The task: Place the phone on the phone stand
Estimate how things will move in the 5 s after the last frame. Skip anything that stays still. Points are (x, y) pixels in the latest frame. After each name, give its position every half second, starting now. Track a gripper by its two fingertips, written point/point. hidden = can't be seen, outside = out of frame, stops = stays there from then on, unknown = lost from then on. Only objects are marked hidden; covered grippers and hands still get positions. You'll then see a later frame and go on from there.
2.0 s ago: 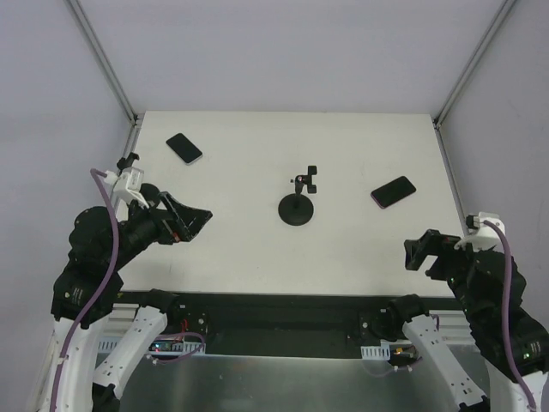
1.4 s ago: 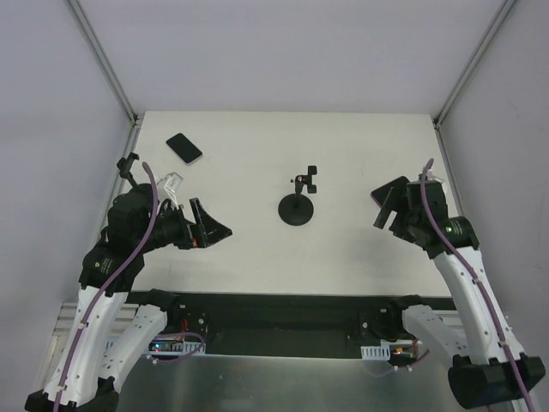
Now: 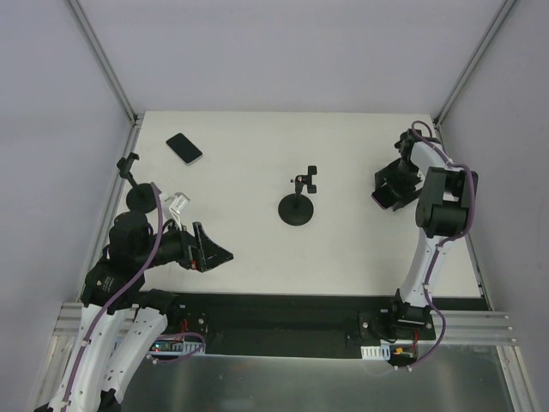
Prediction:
black phone with purple edge: (394, 191) (394, 195) (387, 207) (371, 223) (344, 237) (322, 250) (299, 256) (290, 258) (284, 257) (280, 254) (267, 247)
robot's left gripper: (216, 247)/(233, 253) (215, 247)/(232, 254) (215, 250)/(231, 257) (219, 259)/(235, 260) (223, 262)/(238, 260) (229, 263)/(242, 257) (243, 264)/(255, 254) (259, 272)/(271, 259) (279, 259)/(286, 252) (284, 257)/(285, 256) (271, 242)/(272, 242)
robot's right gripper: (379, 190)/(396, 209) (379, 193)/(391, 207) (376, 213)/(392, 226) (360, 228)/(380, 236) (336, 245)/(356, 247) (319, 261)/(338, 258) (299, 269)/(317, 263) (288, 271)/(307, 267) (284, 274)/(303, 270) (283, 269)/(285, 268) (271, 273)/(295, 264)

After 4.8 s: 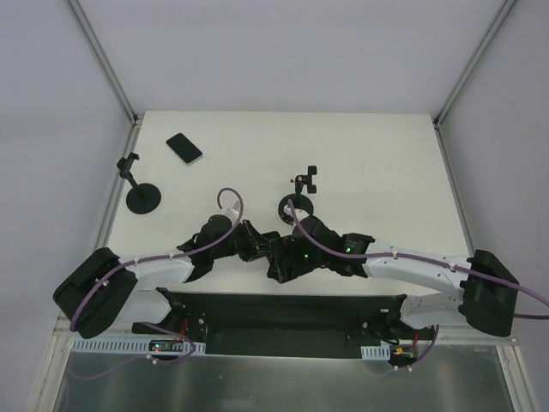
black phone with purple edge: (276, 250) (249, 242) (241, 237) (238, 236) (244, 244) (264, 263) (282, 280) (278, 281) (271, 275) (264, 260) (268, 255)
robot's left gripper: (277, 247)/(278, 246) (244, 230)/(244, 230) (236, 229)/(236, 228) (235, 228)/(235, 228) (238, 239)/(239, 236) (231, 248)/(246, 247) (250, 249)/(264, 258) (260, 263)/(267, 276) (269, 279)/(269, 280) (262, 266)/(262, 267) (267, 260)/(267, 260)
robot's right gripper: (268, 274)/(292, 266) (268, 271)/(287, 263) (242, 267)/(253, 261) (239, 251)/(242, 251) (247, 246)/(247, 246) (282, 262)/(283, 261) (289, 287)/(289, 286) (289, 293)/(289, 292) (280, 283)/(280, 281) (270, 270)/(278, 255) (272, 256)/(274, 248)

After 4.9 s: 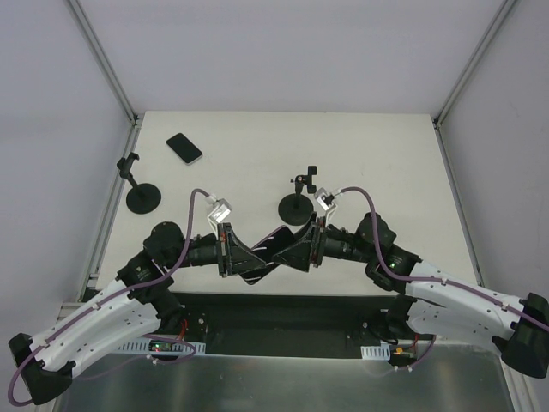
black phone with purple edge: (268, 255) (274, 256) (324, 256) (344, 257) (353, 257) (352, 258) (350, 259) (334, 263) (318, 266) (313, 268) (310, 266)
black round-base phone stand: (298, 199) (298, 199) (298, 199) (298, 199) (297, 199) (295, 198) (286, 203) (265, 237) (268, 260) (265, 258) (263, 258)
robot's left gripper: (266, 261)/(266, 261) (267, 256)/(268, 262) (267, 216)/(283, 221) (289, 183)/(314, 187) (305, 178)/(318, 179) (301, 185)/(316, 187) (297, 194)/(302, 197) (264, 237)/(268, 243) (265, 257)/(266, 263) (245, 240)/(262, 255) (252, 250)/(260, 254)
robot's right gripper: (271, 258)/(274, 249) (274, 253)/(274, 252) (326, 254)/(328, 254) (354, 255)/(356, 255) (355, 258)/(357, 257) (355, 258)/(357, 257) (353, 259)/(355, 258) (333, 262)/(335, 260) (319, 267)/(320, 265) (316, 267)/(318, 265) (312, 266)/(313, 264)

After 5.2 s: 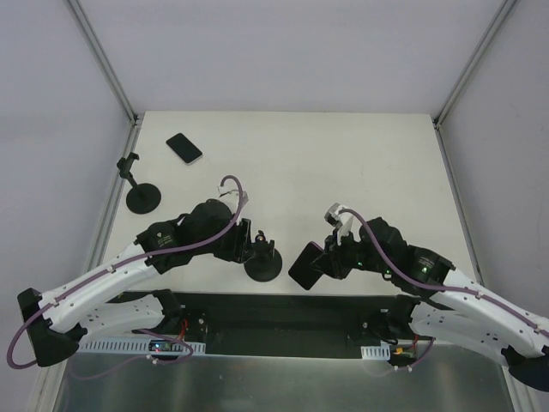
black phone with purple edge: (309, 265) (293, 265) (284, 265) (273, 258) (263, 252) (249, 256) (247, 255) (249, 254) (252, 250) (255, 245) (255, 238)
robot's left gripper: (242, 248)/(255, 252) (237, 244)/(244, 246) (235, 244)/(243, 248) (240, 241)/(246, 245) (243, 241)/(244, 241) (246, 241)/(247, 242) (249, 242)/(251, 243) (252, 241)/(253, 242) (253, 242)/(254, 243) (243, 234)/(244, 235) (235, 228)/(236, 229)
robot's right gripper: (311, 264)/(312, 263) (292, 264)/(293, 262) (285, 263)/(286, 260) (275, 257)/(276, 255) (265, 251)/(266, 248) (251, 255)/(251, 252) (249, 254)/(248, 251) (252, 251)/(251, 248) (255, 249)/(255, 246) (257, 242)/(257, 240) (259, 233)/(260, 231)

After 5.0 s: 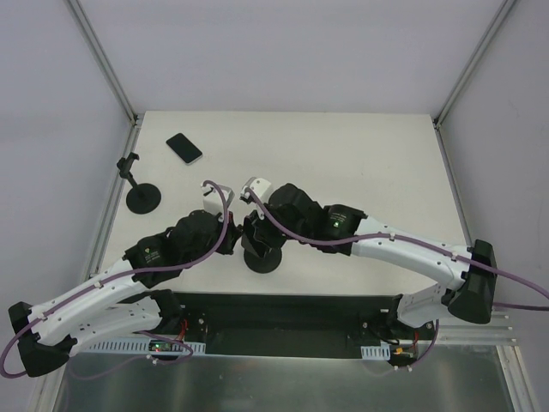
black phone with purple edge: (255, 238) (258, 235) (268, 225) (343, 200) (384, 166) (424, 132) (431, 124) stops
black round-base phone stand: (262, 248) (268, 249) (279, 239) (353, 221) (387, 190) (420, 158) (426, 152) stops
robot's left gripper: (235, 228)/(236, 229) (224, 231)/(238, 235) (213, 245)/(228, 252) (215, 256)/(230, 267) (234, 256)/(248, 268) (252, 257)/(265, 269) (256, 253)/(268, 266) (248, 247)/(267, 261) (193, 202)/(225, 196) (130, 186)/(156, 173) (125, 172)/(142, 165)
robot's right gripper: (259, 233)/(260, 231) (258, 231)/(260, 230) (269, 221)/(271, 220) (343, 195)/(346, 194) (415, 164)/(418, 165) (433, 125)/(435, 125) (425, 119)/(444, 118) (422, 106)/(457, 106) (304, 203)/(333, 196) (288, 270)/(311, 249) (295, 272)/(318, 252)

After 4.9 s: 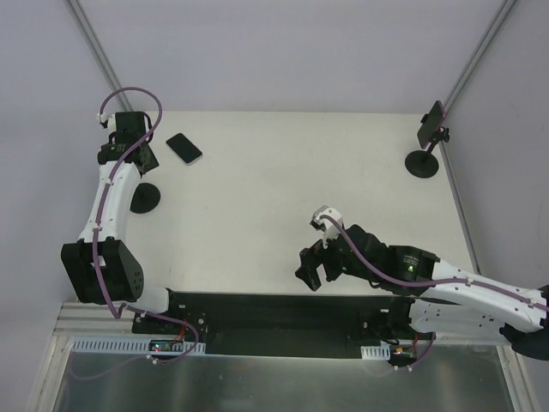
black round-base phone stand: (139, 187) (137, 186) (137, 186) (143, 189) (149, 192) (171, 198) (222, 208) (269, 218) stops
robot's left gripper: (126, 173)/(143, 166) (120, 177)/(143, 167) (116, 174)/(131, 168) (115, 179)/(128, 173) (118, 172)/(121, 170) (156, 188)/(160, 187) (235, 194)/(238, 195) (252, 191)/(266, 202) (196, 164)/(225, 161) (186, 135)/(200, 123) (200, 144)/(212, 130)
robot's right gripper: (296, 272)/(319, 252) (290, 270)/(314, 250) (290, 254)/(314, 237) (294, 246)/(317, 232) (292, 246)/(315, 232) (293, 247)/(316, 233) (305, 237)/(331, 225) (311, 239)/(337, 228) (315, 239)/(341, 228) (315, 238)/(341, 227) (312, 240)/(337, 231)

